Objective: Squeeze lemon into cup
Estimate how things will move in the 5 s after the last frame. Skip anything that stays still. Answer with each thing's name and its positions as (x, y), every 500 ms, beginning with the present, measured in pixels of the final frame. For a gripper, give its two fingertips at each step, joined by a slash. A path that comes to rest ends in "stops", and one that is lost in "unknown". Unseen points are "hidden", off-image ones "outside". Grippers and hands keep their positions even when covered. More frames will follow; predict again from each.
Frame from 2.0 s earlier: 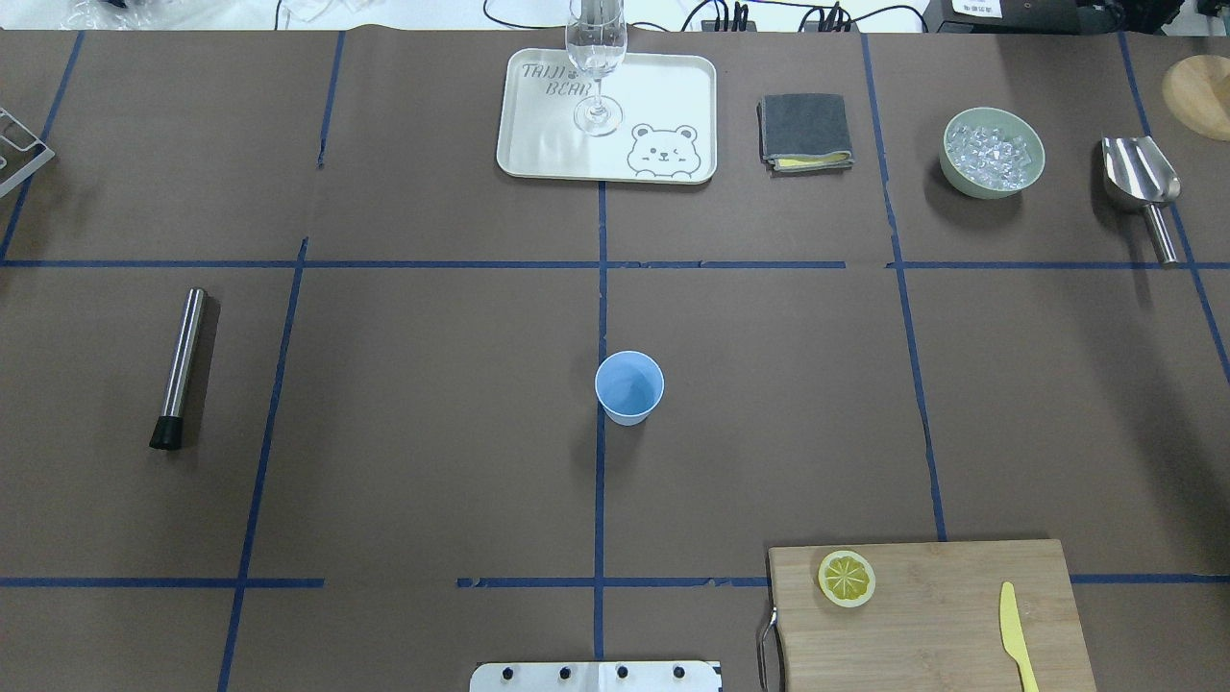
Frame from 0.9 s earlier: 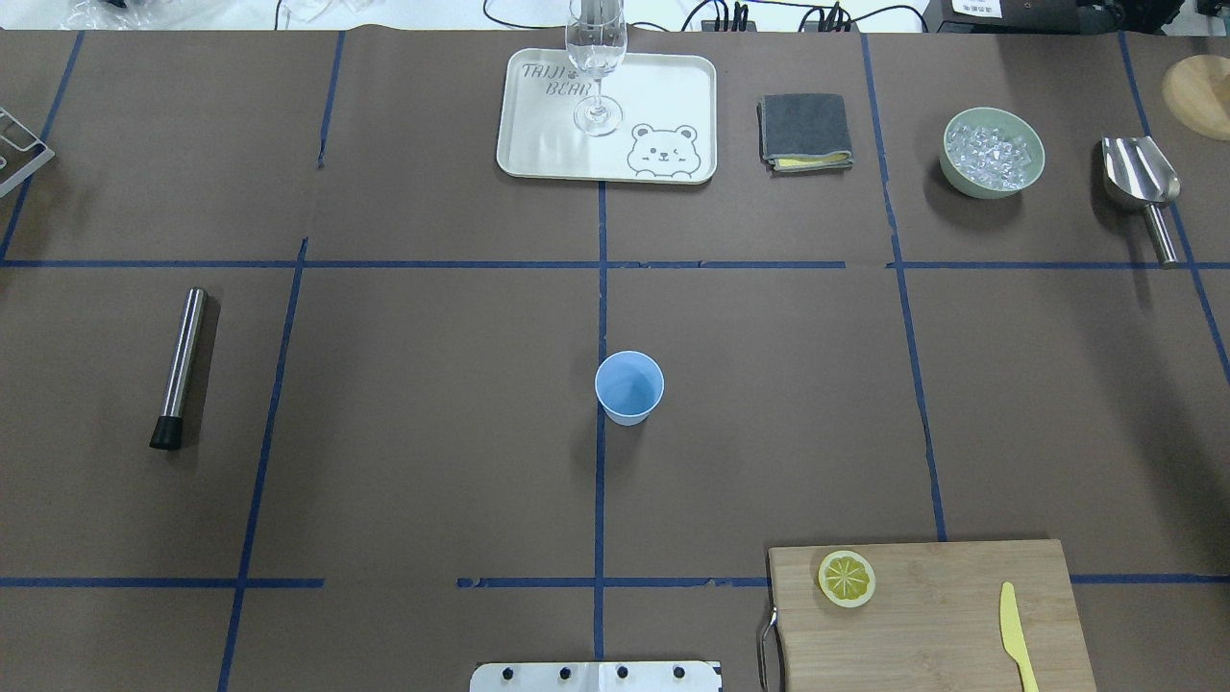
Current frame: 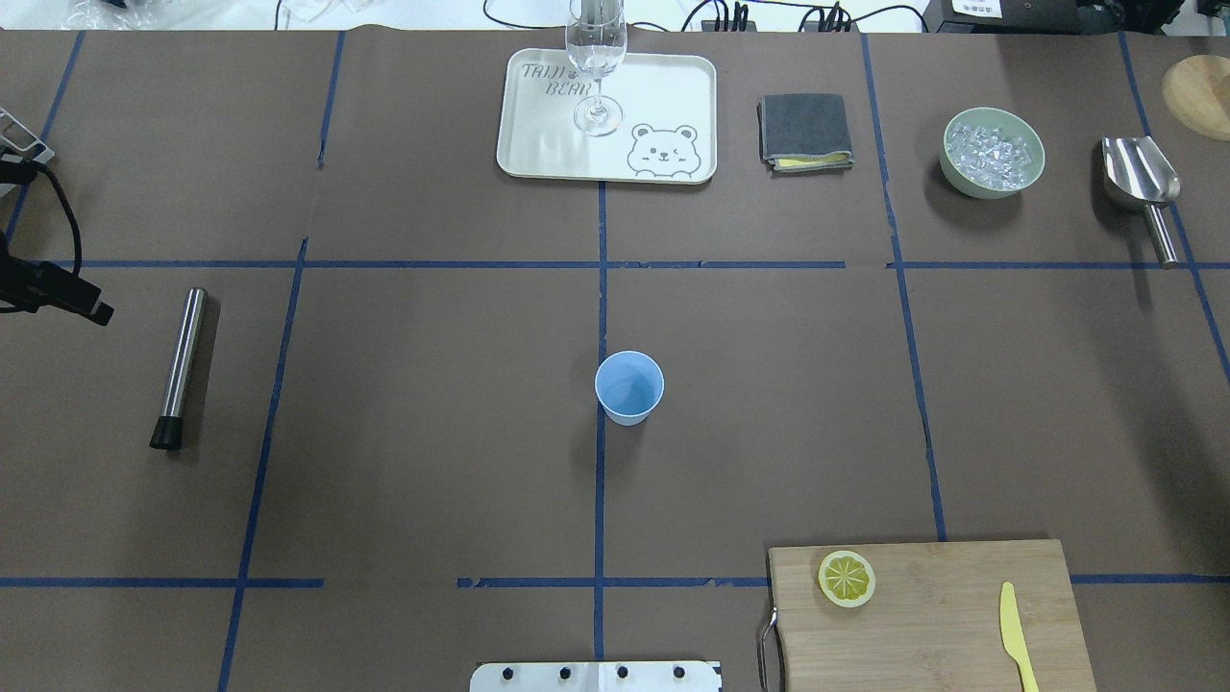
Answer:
robot's left gripper: (36, 302)/(102, 315) (51, 305)/(118, 317) (61, 296)/(127, 308) (73, 283)/(139, 296) stops
robot's right gripper: outside (1227, 274)/outside (1057, 340)/(1125, 346) (900, 455)/(974, 461) (845, 531)/(920, 537) (830, 570)/(907, 571) (809, 578)/(887, 578) (811, 583)/(888, 583) (817, 581)/(885, 581) (825, 575)/(871, 576) (833, 569)/(864, 570)

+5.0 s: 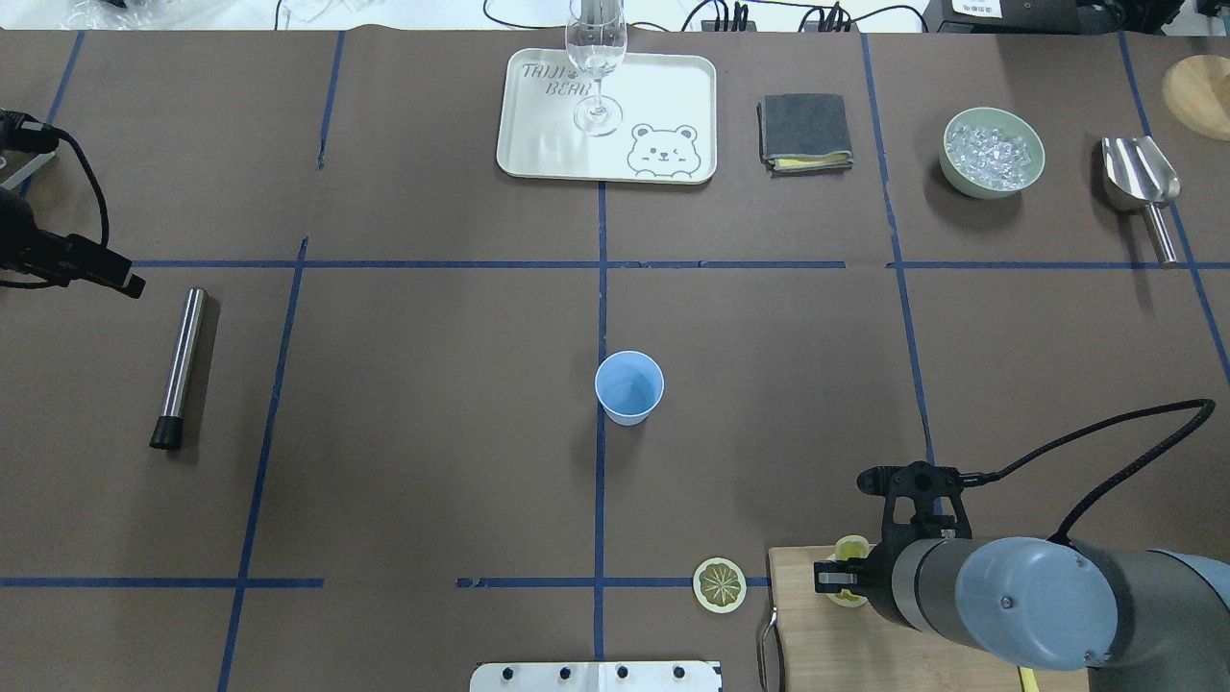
lemon slice: (851, 571) (853, 569) (816, 540) (790, 517) (744, 471) (667, 400) hidden (632, 394) stops
robot's left gripper: (71, 278)/(138, 290) (72, 278)/(140, 288) (72, 278)/(139, 288) (70, 279)/(138, 289) (69, 278)/(137, 288) (70, 278)/(138, 288) (70, 277)/(138, 287) (71, 276)/(139, 286) (72, 275)/(140, 286) (67, 279)/(140, 282) (116, 296)/(188, 296)
robot's right gripper: (833, 570)/(864, 570) (836, 560)/(865, 561) (796, 541)/(828, 542) (762, 520)/(795, 522) (729, 478)/(765, 481) (642, 403)/(680, 409) (595, 359)/(636, 369) (595, 360)/(639, 371) (592, 364)/(655, 379) (673, 322)/(750, 346) (845, 262)/(924, 283)

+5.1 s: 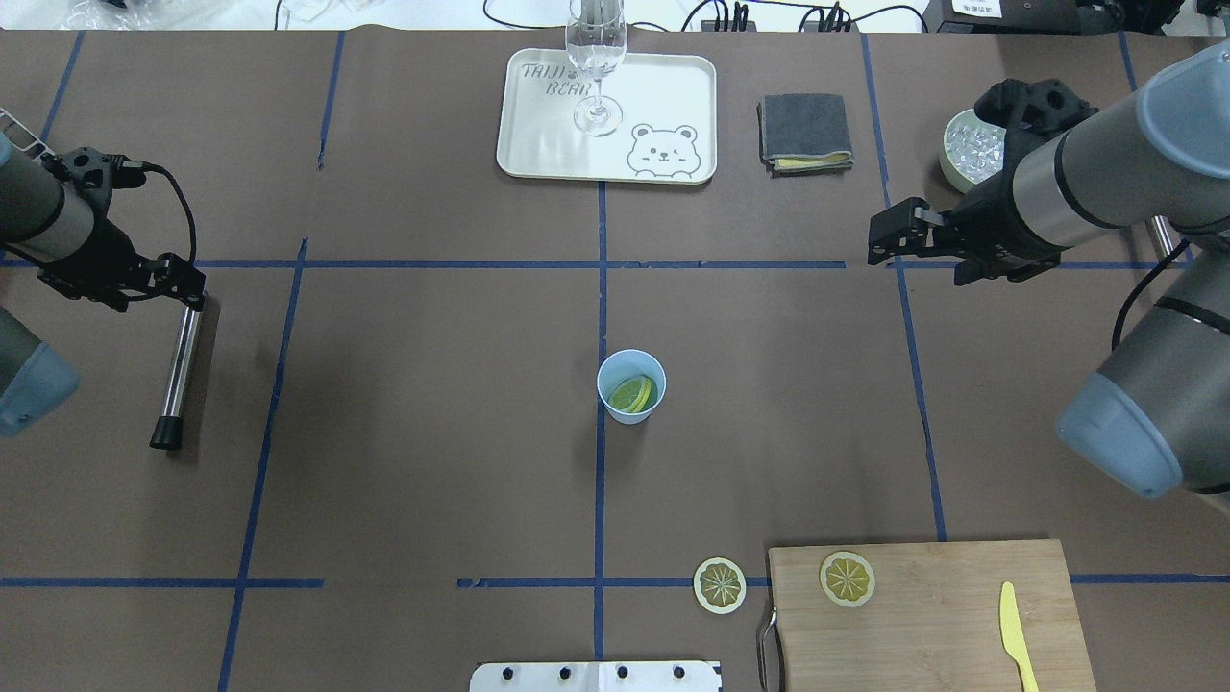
steel muddler with black tip: (181, 371) (181, 371) (181, 371) (203, 351) (268, 309) (368, 272) (547, 253) (597, 245) (612, 259) (632, 282) (633, 300)
robot's left gripper: (128, 304)/(197, 305) (155, 328)/(216, 332) (179, 337)/(211, 339) (206, 319)/(227, 321) (273, 263)/(295, 265) (416, 235)/(440, 237) (566, 224)/(593, 229) (591, 206)/(618, 213) (607, 223)/(633, 231) (625, 244)/(650, 251) (624, 264)/(649, 272)
robot's right gripper: (870, 257)/(950, 276) (901, 251)/(981, 269) (902, 251)/(982, 269) (901, 252)/(982, 269) (911, 242)/(992, 261) (945, 238)/(1026, 257) (975, 232)/(1057, 250) stops

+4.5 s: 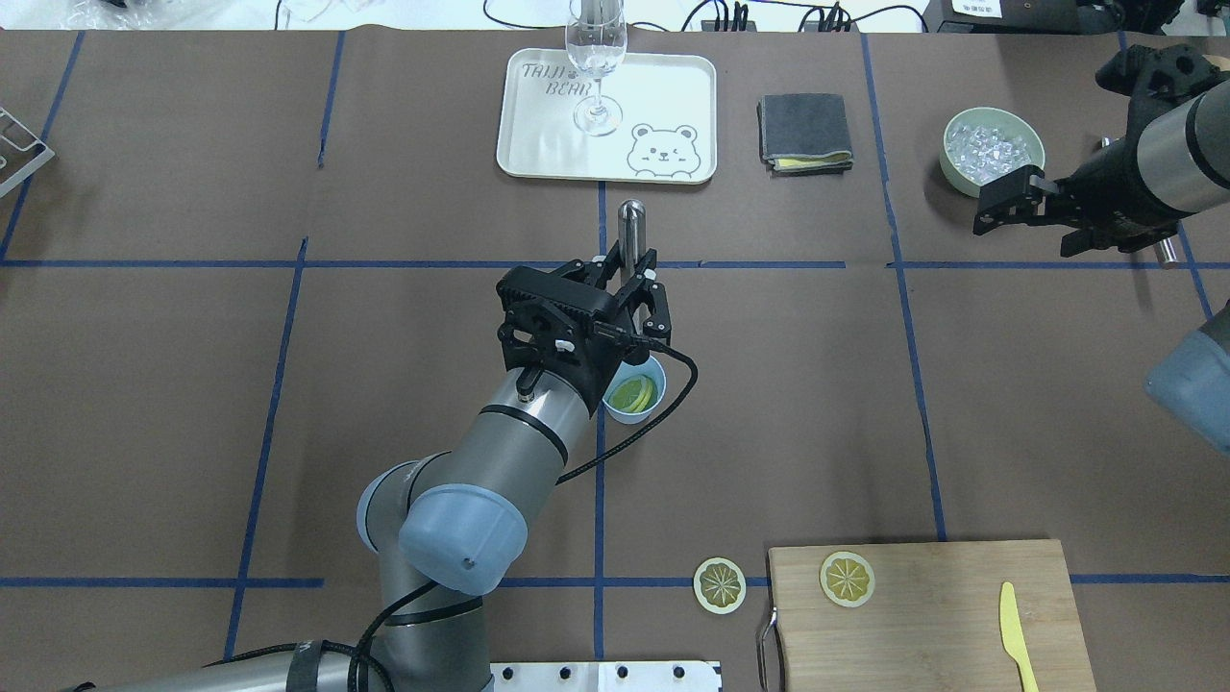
steel muddler with black tip: (634, 284) (633, 301) (633, 318) (634, 324) (637, 326) (640, 299) (614, 239) (510, 197) (362, 210) (235, 234) (195, 306)
robot's left gripper: (625, 247)/(651, 254) (623, 267)/(648, 275) (623, 284)/(647, 292) (625, 296)/(649, 304) (627, 299)/(650, 307) (639, 276)/(664, 286) (616, 191)/(646, 203) (501, 162)/(529, 173) (373, 164)/(397, 176) (228, 207)/(249, 217) (175, 310)/(197, 314)

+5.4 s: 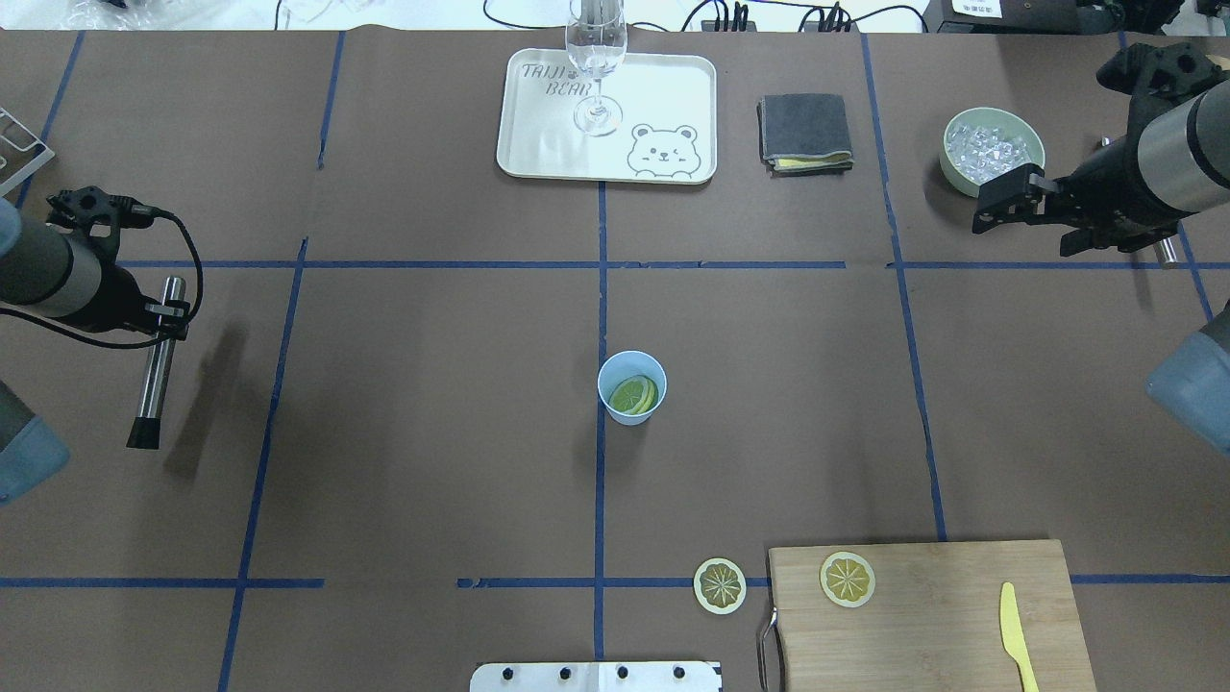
steel muddler with black tip: (160, 363) (172, 346) stops
robot's left gripper: (160, 330)/(182, 332) (168, 312)/(190, 314) (172, 307)/(194, 308) (174, 306)/(196, 308) (160, 304)/(209, 308) (101, 247)/(172, 258) outside outside outside stops
robot's right gripper: (981, 225)/(1063, 246) (981, 226)/(1063, 246) (981, 226)/(1063, 246) (981, 226)/(1063, 247) (981, 226)/(1062, 246) (981, 224)/(1063, 245) (1017, 228)/(1101, 244) (1126, 236)/(1212, 243) (1224, 248)/outside outside outside

